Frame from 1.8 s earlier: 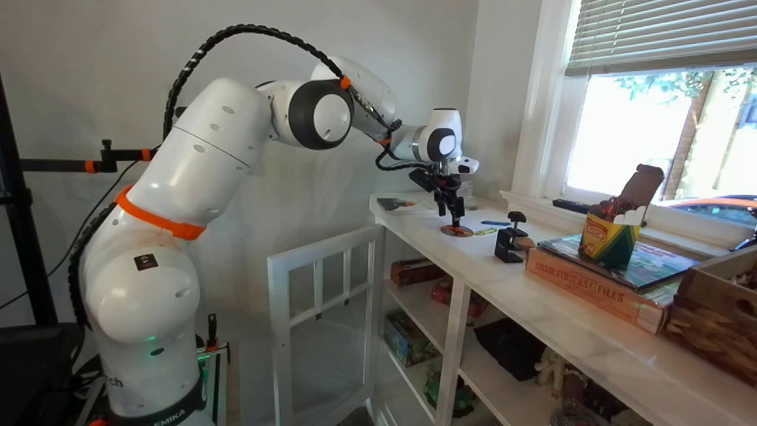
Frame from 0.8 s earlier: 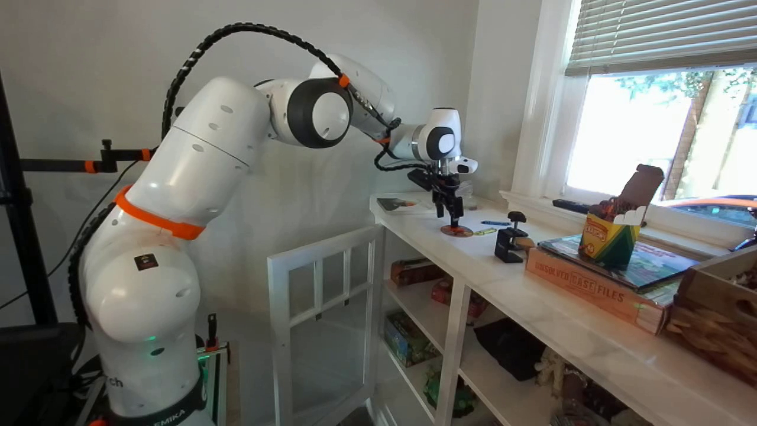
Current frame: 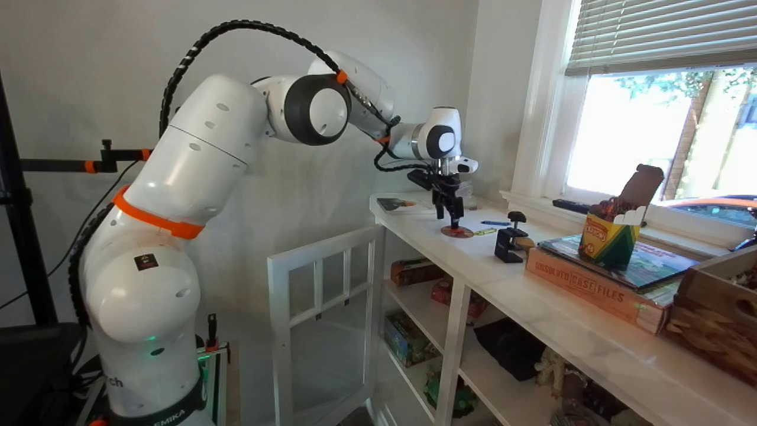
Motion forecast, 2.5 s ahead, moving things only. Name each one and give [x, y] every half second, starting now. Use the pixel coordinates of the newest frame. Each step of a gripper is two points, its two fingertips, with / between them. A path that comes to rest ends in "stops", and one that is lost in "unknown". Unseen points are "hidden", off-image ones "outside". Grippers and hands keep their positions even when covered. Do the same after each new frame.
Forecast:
gripper: [456, 229]/[442, 220] [456, 228]/[442, 220] [455, 228]/[441, 221] [454, 219]/[439, 213] [453, 212]/[439, 207] unknown

